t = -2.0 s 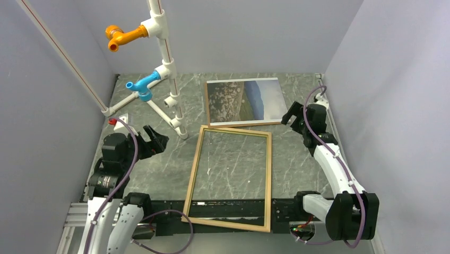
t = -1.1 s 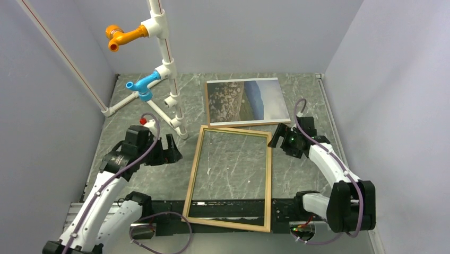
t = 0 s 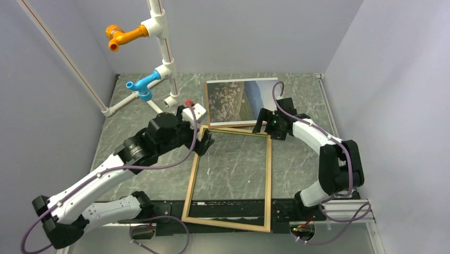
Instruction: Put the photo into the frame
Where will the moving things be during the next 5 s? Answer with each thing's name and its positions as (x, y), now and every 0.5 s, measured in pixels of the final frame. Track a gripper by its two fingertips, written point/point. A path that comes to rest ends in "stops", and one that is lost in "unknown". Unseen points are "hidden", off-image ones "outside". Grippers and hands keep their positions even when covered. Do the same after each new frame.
robot's left gripper: (198, 124)/(214, 140) (213, 124)/(227, 142) (211, 119)/(226, 137) (212, 121)/(227, 139) (212, 121)/(227, 139) (211, 121)/(226, 138) (210, 120)/(226, 137) (211, 120)/(226, 137) (211, 120)/(226, 137) (210, 120)/(225, 137) (209, 123)/(225, 139)
robot's right gripper: (254, 131)/(271, 137) (249, 124)/(264, 130) (239, 119)/(254, 124) (232, 121)/(247, 126) (230, 121)/(245, 126) (224, 113)/(238, 119) (225, 115)/(241, 119) (231, 126)/(247, 129) (234, 120)/(251, 124) (233, 115)/(250, 118) (240, 117)/(259, 121)

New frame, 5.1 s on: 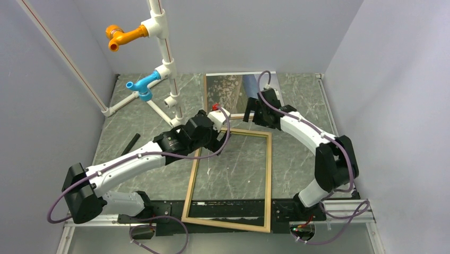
wooden picture frame: (231, 176) (231, 176) (231, 176) (231, 176) (228, 174) (228, 169) (229, 166) stops
robot's left gripper: (208, 128)/(225, 142) (190, 160)/(210, 164) (184, 178)/(200, 179) (192, 179)/(194, 179) (190, 179)/(192, 178) (188, 175)/(191, 174) (191, 172)/(194, 172) (184, 170)/(203, 167) (191, 153)/(211, 157) (204, 135)/(222, 141) (196, 121)/(209, 125)
robot's right gripper: (245, 119)/(264, 124) (257, 141)/(275, 148) (260, 139)/(278, 147) (262, 140)/(280, 147) (263, 141)/(281, 149) (267, 141)/(285, 149) (268, 140)/(287, 148) (268, 140)/(287, 148) stops

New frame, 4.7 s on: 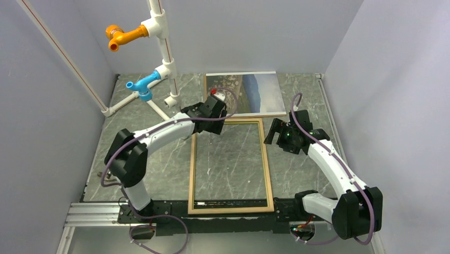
white pipe stand with orange and blue taps: (152, 74) (152, 74) (138, 72) (121, 73) (117, 73) stops
robot's left gripper: (202, 124)/(217, 129) (192, 122)/(206, 126) (182, 131)/(193, 133) (171, 138)/(184, 138) (170, 137)/(189, 138) (185, 131)/(204, 137) (198, 121)/(217, 127) (201, 112)/(218, 114) (200, 111)/(214, 107) (206, 110)/(217, 107) (207, 110)/(218, 107)
robot's right gripper: (265, 141)/(284, 149) (265, 142)/(283, 149) (265, 144)/(283, 151) (265, 146)/(282, 153) (264, 145)/(282, 152) (264, 141)/(282, 148) (273, 128)/(288, 138) (287, 112)/(301, 124) (284, 106)/(296, 116) (280, 100)/(290, 109) (276, 103)/(286, 111)

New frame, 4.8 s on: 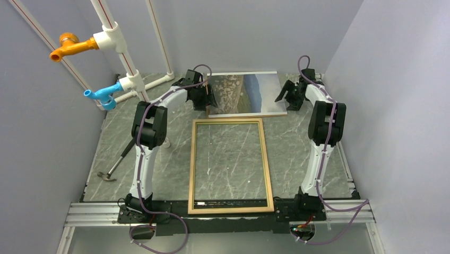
robot's left gripper: (207, 110)/(217, 107) (206, 110)/(219, 108) (204, 108)/(219, 108) (201, 111)/(215, 110) (204, 114)/(216, 114) (206, 116)/(218, 115) (207, 116)/(219, 116) (208, 116)/(219, 116) (208, 117)/(219, 117) (212, 110)/(223, 111) (221, 100)/(232, 101)
robot's right gripper: (276, 102)/(286, 109) (275, 106)/(286, 114) (275, 106)/(286, 114) (274, 107)/(285, 114) (270, 110)/(282, 117) (272, 110)/(283, 117) (277, 108)/(289, 114) (276, 108)/(288, 115) (279, 105)/(290, 113) (281, 105)/(292, 114) (285, 104)/(295, 113)

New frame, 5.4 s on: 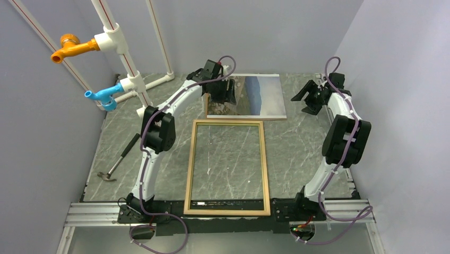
robot's left gripper: (225, 104)/(236, 104) (234, 107)/(245, 108) (229, 119)/(239, 119) (224, 116)/(235, 115) (224, 115)/(235, 115) (222, 115)/(233, 115) (221, 115)/(232, 115) (219, 116)/(231, 116) (211, 109)/(228, 110) (218, 113)/(233, 116) (218, 114)/(233, 117)
robot's right gripper: (292, 100)/(301, 110) (300, 95)/(309, 106) (301, 104)/(310, 115) (301, 115)/(306, 127) (302, 111)/(308, 123) (298, 106)/(303, 117) (289, 111)/(290, 123) (281, 119)/(285, 131) (273, 116)/(276, 129) (285, 108)/(286, 121) (287, 101)/(287, 114)

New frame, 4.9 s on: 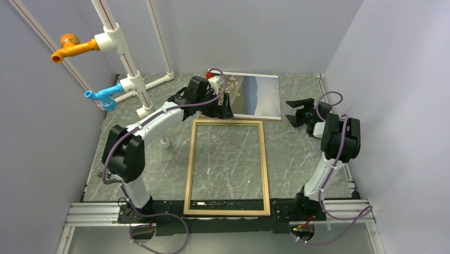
robot's left gripper: (218, 113)/(233, 116) (219, 115)/(233, 118) (218, 115)/(233, 119) (217, 118)/(231, 121) (210, 109)/(226, 113) (198, 117)/(215, 121) (198, 141)/(214, 142) (196, 150)/(213, 151) stops
robot's right gripper: (287, 102)/(287, 114) (289, 96)/(287, 106) (288, 109)/(288, 110) (289, 107)/(289, 107) (288, 103)/(288, 104) (278, 129)/(278, 129) (274, 139)/(276, 141) (274, 132)/(284, 142) (263, 149)/(270, 159) (266, 142)/(267, 146) (269, 136)/(269, 136)

